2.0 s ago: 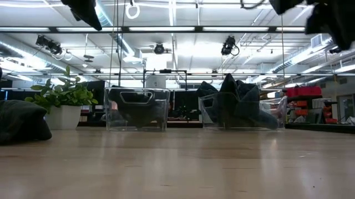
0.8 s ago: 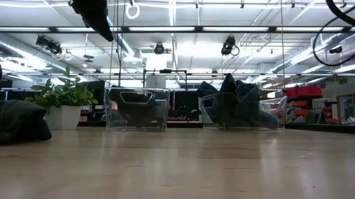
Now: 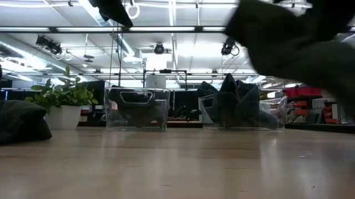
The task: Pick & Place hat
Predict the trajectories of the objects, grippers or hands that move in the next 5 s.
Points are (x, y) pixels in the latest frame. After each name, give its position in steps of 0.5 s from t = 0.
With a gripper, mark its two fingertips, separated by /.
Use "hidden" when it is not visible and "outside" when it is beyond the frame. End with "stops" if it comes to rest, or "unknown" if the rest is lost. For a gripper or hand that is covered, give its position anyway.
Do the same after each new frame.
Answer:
olive green cap: (300, 55) (190, 47) (177, 67) (179, 75) (179, 80) (171, 74) (169, 72) (157, 71) (143, 48) (146, 61) (149, 75)
clear plastic bin: (137, 109) (137, 109) (137, 109) (137, 109) (137, 109) (137, 109) (137, 109) (137, 109) (137, 109) (142, 110) (146, 110)
robot's left gripper: (132, 26)/(132, 26) (136, 20)/(135, 19) (160, 22)/(157, 16) (178, 58)/(177, 57) (184, 55)/(182, 55) (182, 57)/(181, 57) (180, 58)/(180, 58) (174, 49)/(174, 49) (151, 41)/(151, 41) (145, 73)/(145, 73) (142, 89)/(142, 89)
robot's right gripper: (318, 58)/(318, 58) (207, 48)/(207, 48) (195, 60)/(195, 60) (191, 61)/(191, 61) (187, 57)/(187, 57) (183, 51)/(183, 51) (186, 55)/(187, 55) (195, 55)/(197, 59) (225, 57)/(226, 60) stops

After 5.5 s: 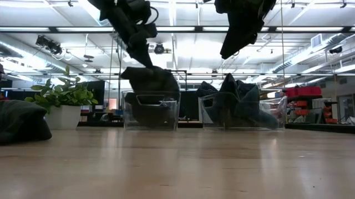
olive green cap: (152, 88) (150, 94) (149, 99) (148, 104) stops
dark green cap: (17, 122) (17, 122) (17, 122) (17, 122) (17, 122) (17, 122) (17, 122) (17, 122) (17, 124) (17, 127) (25, 98)
robot's left gripper: (153, 68)/(153, 68) (153, 87)/(153, 87) (150, 91)/(150, 91) (148, 76)/(148, 76) (124, 34)/(123, 26) (75, 28)/(71, 18) (32, 38)/(23, 32) (26, 67)/(15, 66) (1, 102)/outside (7, 124)/outside (30, 93)/(29, 93)
robot's right gripper: (222, 55)/(223, 58) (220, 54)/(222, 57) (220, 54)/(221, 57) (219, 53)/(221, 56) (217, 52)/(218, 55) (216, 51)/(217, 54) (217, 51)/(219, 55) (220, 54)/(222, 57) (223, 56)/(225, 59) stops

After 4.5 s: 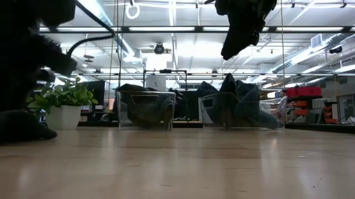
olive green cap: (148, 104) (148, 104) (148, 104) (148, 104) (148, 106) (149, 109) (153, 110) stops
dark green cap: (17, 127) (25, 98) (90, 54) (125, 68) (141, 80) (142, 91) (147, 91) stops
clear plastic bin: (146, 111) (146, 111) (146, 111) (146, 111) (146, 111) (148, 111) (152, 111) stops
robot's left gripper: (7, 124)/outside (30, 93)/(29, 93) (120, 47)/(120, 47) (144, 57)/(144, 57) (158, 71)/(158, 71) (163, 94)/(162, 94) (168, 93)/(166, 93) (169, 92)/(165, 93) (167, 58)/(164, 60) (137, 12)/(135, 9) (120, 22)/(118, 18)
robot's right gripper: (223, 56)/(225, 59) (225, 57)/(227, 60) (250, 69)/(250, 71) (247, 68)/(248, 70) (242, 66)/(243, 68) (240, 65)/(242, 68) (238, 64)/(239, 66) (237, 64)/(239, 66) (237, 64)/(239, 66) (242, 39)/(241, 41) (262, 12)/(257, 19)

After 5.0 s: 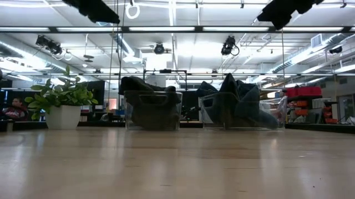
robot's left gripper: (120, 22)/(118, 18) (113, 38)/(113, 34) (111, 43)/(111, 39) (109, 48)/(108, 43) (109, 51)/(109, 47) (109, 60)/(109, 56) (108, 65)/(108, 59) (106, 53)/(105, 46) (99, 60)/(98, 54) stops
robot's right gripper: (262, 12)/(257, 19) (269, 21)/(265, 26) (277, 23)/(272, 28) (281, 32)/(276, 37) (281, 45)/(276, 49) stops

